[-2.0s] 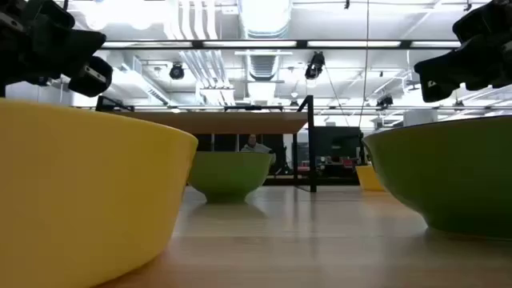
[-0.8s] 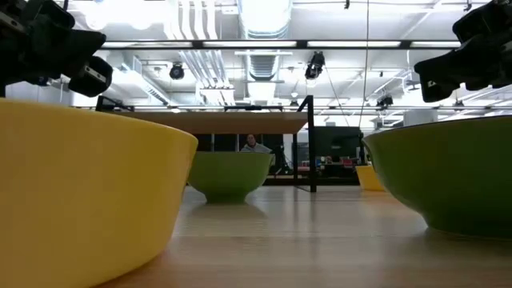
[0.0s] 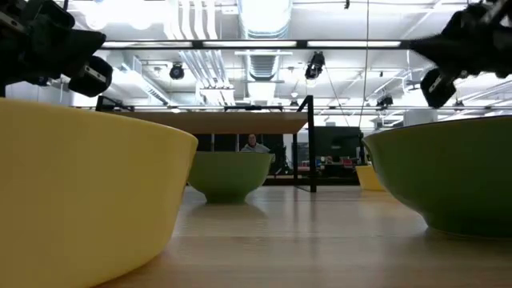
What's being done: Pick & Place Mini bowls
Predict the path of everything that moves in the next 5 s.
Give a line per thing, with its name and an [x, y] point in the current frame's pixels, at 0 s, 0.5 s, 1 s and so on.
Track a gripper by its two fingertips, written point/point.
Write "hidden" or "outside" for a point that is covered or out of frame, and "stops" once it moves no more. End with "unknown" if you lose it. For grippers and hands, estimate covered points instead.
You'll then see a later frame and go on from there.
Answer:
robot's right gripper: [409, 42]/[409, 42] [402, 34]/[401, 35] [414, 71]/[419, 90] [436, 115]/[439, 126] [463, 143]/[462, 152] [474, 164]/[470, 169] [475, 156]/[470, 164] [465, 141]/[458, 152] [446, 132]/[433, 140] [475, 158]/[460, 164] [477, 170]/[474, 172]

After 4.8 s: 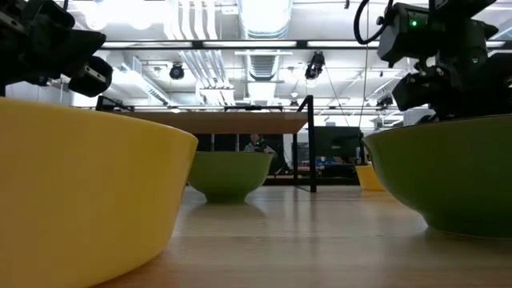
green ceramic bowl: hidden [445, 107] [366, 50] [288, 40] [268, 84] [267, 101] stops
robot's right gripper: [481, 169]/[469, 174] [468, 156]/[468, 156] [340, 37]/[340, 37] [295, 49]/[295, 49] [282, 98]/[282, 98] [282, 107]/[282, 108] [283, 109]/[285, 111] [279, 82]/[286, 90] [292, 7]/[291, 22] outside [392, 65]/[375, 81]

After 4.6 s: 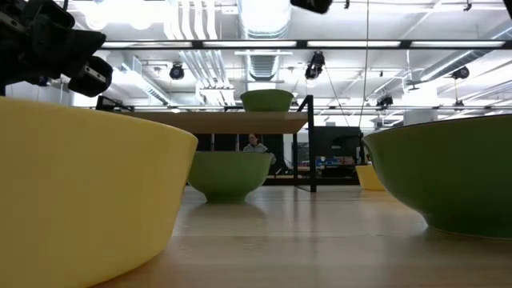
green ceramic bowl: [474, 174] [477, 173] [481, 171] [485, 170] [405, 107] [325, 44] [278, 21] [274, 58] [269, 86] [269, 93] [270, 94]
robot's right gripper: outside/[321, 9] [407, 69]/[388, 87] [443, 141]/[420, 155] [440, 157]/[437, 159] [395, 88]/[395, 88] [315, 27]/[315, 28] [291, 37]/[291, 38] [290, 70]/[291, 70] [286, 91]/[286, 91] [289, 96]/[289, 96] [288, 97]/[289, 97]

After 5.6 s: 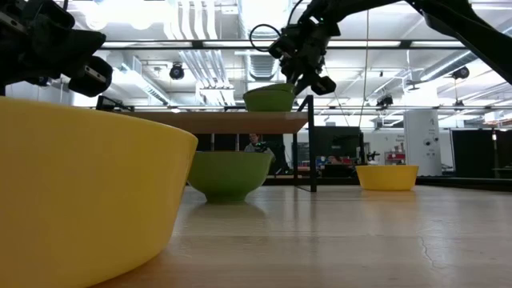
green ceramic bowl: [227, 175] [227, 175] [227, 175] [227, 175] [227, 175] [227, 175] [227, 175] [227, 175] [227, 175] [232, 171] [227, 136]
robot's right gripper: [286, 96]/[289, 99] [282, 85]/[286, 89] [288, 90]/[289, 90] [275, 73]/[275, 73] [256, 31]/[256, 31] [257, 11]/[249, 22] [258, 92]/[247, 96] [257, 141]/[246, 140] [257, 159]/[247, 158] [248, 159]/[248, 159] [228, 102]/[228, 102]

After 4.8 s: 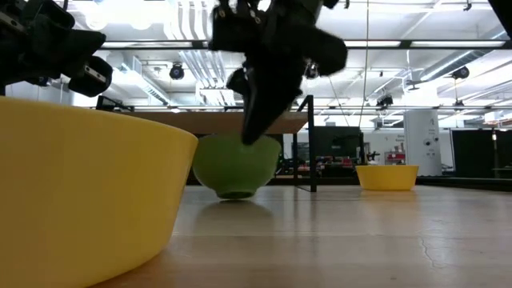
green ceramic bowl: [236, 165] [214, 92] [223, 25] [256, 35] [263, 59] [269, 80] [268, 89] stops
robot's right gripper: [246, 138]/[246, 138] [224, 58]/[224, 58] outside [257, 18]/[257, 18] [267, 48]/[267, 48] [264, 71]/[264, 71] [263, 80]/[264, 80] [266, 68]/[269, 68] [298, 33]/[302, 39] [362, 63]/[361, 70] [398, 137]/[394, 137]

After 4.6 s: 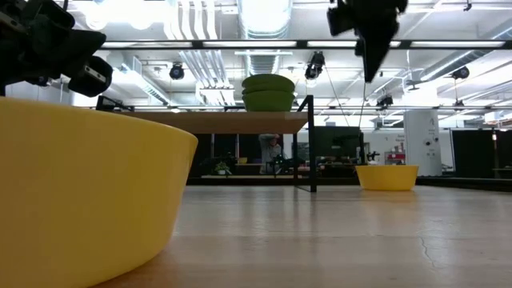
yellow flat-bottomed bowl: [387, 178] [387, 178] [387, 178] [389, 172] [401, 143] [399, 75] hidden [277, 8] [277, 25] [243, 18] [237, 18]
robot's left gripper: [97, 41]/[97, 41] [97, 41]/[97, 41] [97, 41]/[97, 41] [97, 41]/[97, 41] [103, 37]/[103, 37] [112, 14]/[112, 14] [119, 4]/outside outside outside outside [176, 19]/outside
robot's right gripper: [369, 78]/[367, 85] [398, 147]/[394, 145] [391, 167]/[389, 164] [395, 189]/[393, 187] [407, 164]/[407, 164] [394, 60]/[394, 60] outside outside [283, 1]/[283, 2] outside outside

